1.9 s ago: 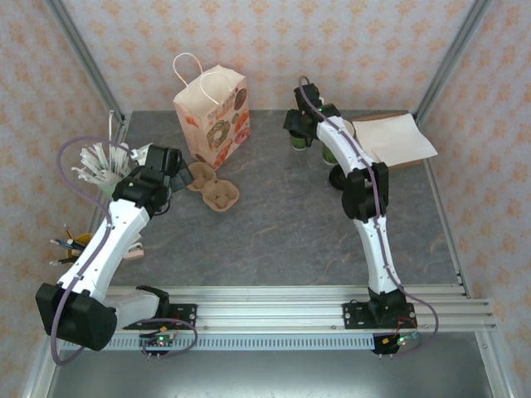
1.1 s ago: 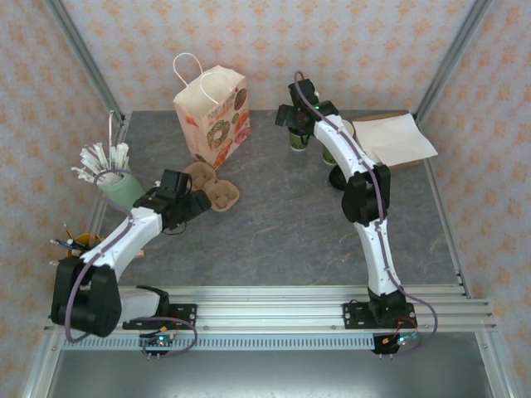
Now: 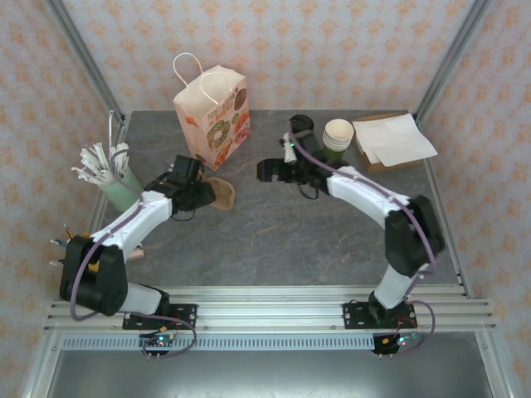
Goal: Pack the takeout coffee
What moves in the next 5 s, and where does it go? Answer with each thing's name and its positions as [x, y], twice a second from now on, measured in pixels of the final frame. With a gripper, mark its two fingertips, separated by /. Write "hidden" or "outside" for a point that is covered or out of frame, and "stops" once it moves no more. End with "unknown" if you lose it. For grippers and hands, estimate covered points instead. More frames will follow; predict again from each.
donut-print paper bag: [213, 116] [213, 116] [213, 116] [217, 129] [241, 172] stops
brown pulp cup carrier: [207, 186] [204, 188] [257, 197] [291, 221] [300, 233] [300, 233] [300, 233] [302, 227] [316, 166] [298, 129] [262, 108]
robot's left gripper: [197, 200]/[209, 196] [149, 168]/[178, 155] [157, 88]/[182, 86] [185, 117]/[185, 117] [201, 166]/[212, 162] [170, 162]/[203, 150] [149, 172]/[184, 160] [156, 165]/[191, 157] [178, 125]/[207, 123] [197, 120]/[220, 121] [218, 135]/[219, 135]
robot's right gripper: [260, 172]/[285, 171] [223, 191]/[229, 189] [281, 201]/[283, 201] [314, 233]/[319, 235] [313, 219]/[341, 231] [293, 202]/[314, 224] [291, 218]/[310, 239] [301, 227]/[304, 229] [320, 161]/[322, 162] [304, 114]/[305, 114] [268, 96]/[270, 96]

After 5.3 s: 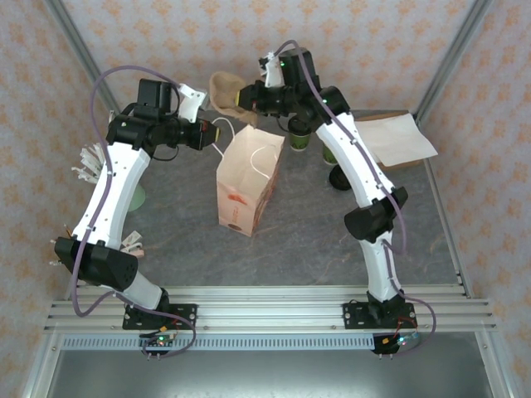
donut-print paper bag: [247, 178] [239, 173] [250, 170] [250, 163] [253, 168] [240, 174] [237, 178] [247, 183] [254, 179] stops
brown pulp cup carrier: [236, 99] [240, 152] [250, 160] [253, 154] [254, 164] [248, 173] [246, 178] [257, 185] [258, 187] [256, 190] [254, 194]
robot's left gripper: [217, 133]/[217, 133] [212, 122]/[212, 122] [241, 127]/[241, 127] [236, 129]/[236, 129] [240, 125]/[240, 125] [248, 121]/[249, 121] [245, 127]/[245, 127] [255, 128]/[255, 128] [247, 140]/[247, 140] [238, 133]/[238, 133] [234, 133]/[234, 133]
robot's right gripper: [236, 102]/[237, 103] [247, 150]/[248, 150] [261, 164]/[263, 164] [263, 158]/[265, 158] [264, 161]/[266, 160] [255, 166]/[256, 165] [257, 178]/[258, 177] [274, 181]/[276, 180] [269, 179]/[271, 178] [272, 179]/[273, 178] [263, 182]/[265, 181]

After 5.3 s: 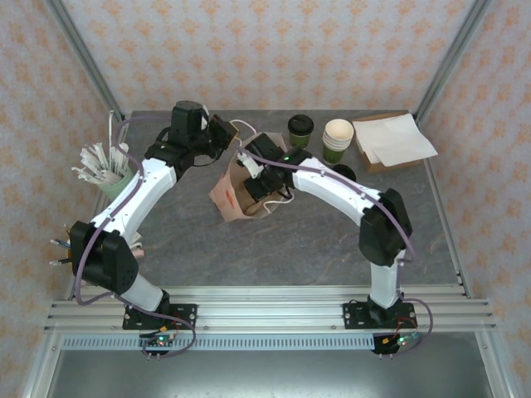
robot's left gripper: [235, 132]/[236, 132] [238, 127]/[238, 127] [235, 133]/[235, 133] [223, 141]/[223, 140] stops
robot's right gripper: [252, 191]/[254, 190] [257, 203]/[258, 203] [260, 203]/[261, 202] [252, 207]/[253, 206] [251, 209]/[258, 205] [248, 203]/[259, 197] [247, 206]/[261, 198] [239, 187]/[258, 178] [249, 199]/[249, 199] [250, 201]/[251, 201] [255, 205]/[255, 205]

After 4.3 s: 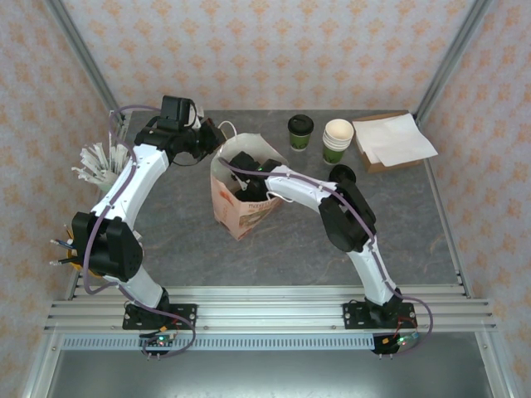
donut-print paper bag: [246, 183] [250, 184] [250, 184] [250, 184] [251, 185] [251, 186] [255, 189] [264, 192] [272, 196] [272, 211] [266, 206]
brown pulp cup carrier: [247, 204] [249, 206] [249, 206] [249, 206] [250, 207] [251, 209] [255, 211] [265, 213] [275, 216] [271, 230] [262, 225]
robot's left gripper: [225, 141]/[225, 141] [225, 140]/[225, 140] [225, 140]/[225, 140] [225, 141]/[225, 141] [225, 143]/[225, 143] [225, 143]/[225, 143] [227, 144]/[227, 144] [237, 141]/[237, 141] [232, 144]/[232, 144] [244, 171]/[245, 171] [216, 132]/[231, 131]
robot's right gripper: [250, 203]/[250, 203] [256, 208]/[256, 208] [253, 200]/[253, 200] [256, 205]/[256, 205] [259, 207]/[259, 206] [260, 206]/[261, 206] [254, 201]/[260, 198] [243, 188]/[260, 179] [246, 168]/[276, 154] [248, 205]/[271, 182] [244, 181]/[270, 160]

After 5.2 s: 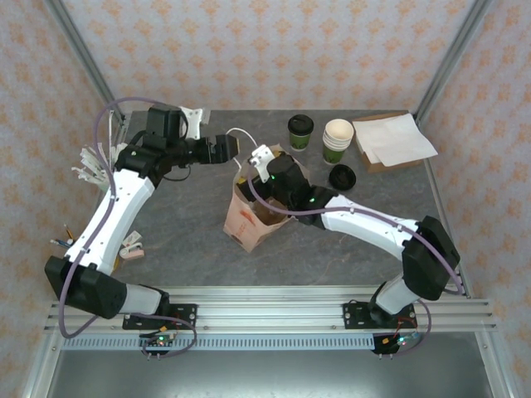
donut-print paper bag: [264, 200] [246, 195] [246, 193] [251, 197] [251, 196] [252, 196] [252, 195] [253, 190] [263, 198] [257, 200] [264, 195]
brown pulp cup carrier: [259, 218] [240, 206] [244, 210] [250, 210] [250, 207] [251, 206] [253, 202] [257, 193] [269, 203] [261, 193] [262, 187]
robot's left gripper: [212, 148]/[237, 146] [223, 164]/[244, 173] [208, 170]/[234, 179] [205, 172]/[230, 182] [168, 148]/[197, 153] [218, 128]/[235, 146] [242, 139]/[247, 154] [236, 147]/[236, 147] [236, 168]/[236, 169] [228, 170]/[228, 170] [228, 180]/[228, 180]
robot's right gripper: [243, 178]/[269, 159] [242, 173]/[268, 153] [246, 174]/[272, 152] [226, 168]/[252, 148] [240, 147]/[272, 130] [290, 130]/[327, 132] [299, 138]/[335, 144] [296, 147]/[331, 152] [288, 169]/[321, 167] [284, 189]/[315, 177] [286, 217]/[312, 200]

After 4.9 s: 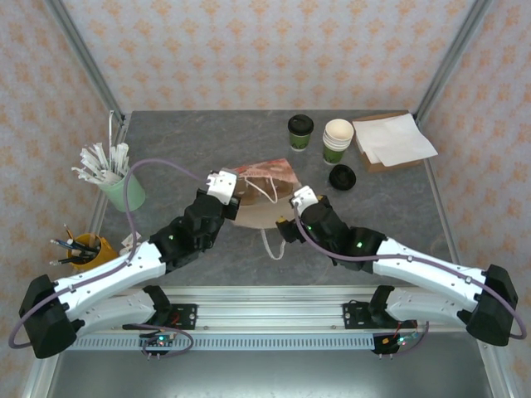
donut-print paper bag: [265, 194] [260, 200] [243, 184] stops
brown pulp cup carrier: [263, 187] [258, 188] [241, 196] [243, 207] stops
green coffee cup with black lid: [300, 133] [300, 133] [300, 133] [300, 133] [300, 133] [300, 133] [299, 133] [298, 133] [297, 135] [304, 163] [307, 189]
robot's left gripper: [229, 179]/[229, 179] [223, 180]/[223, 180] [212, 165]/[212, 165] [208, 163]/[211, 163] [206, 160]/[209, 160] [204, 160]/[207, 160] [208, 157]/[210, 157] [212, 153]/[214, 153] [213, 152]/[215, 153] [212, 153]/[215, 154] [212, 156]/[220, 156]
robot's right gripper: [283, 217]/[310, 201] [283, 220]/[308, 200] [303, 123]/[336, 122] [287, 109]/[315, 117] [290, 125]/[317, 130] [290, 123]/[316, 128] [287, 123]/[312, 129] [287, 121]/[312, 129] [288, 122]/[308, 128] [296, 150]/[316, 156] [299, 187]/[322, 191]

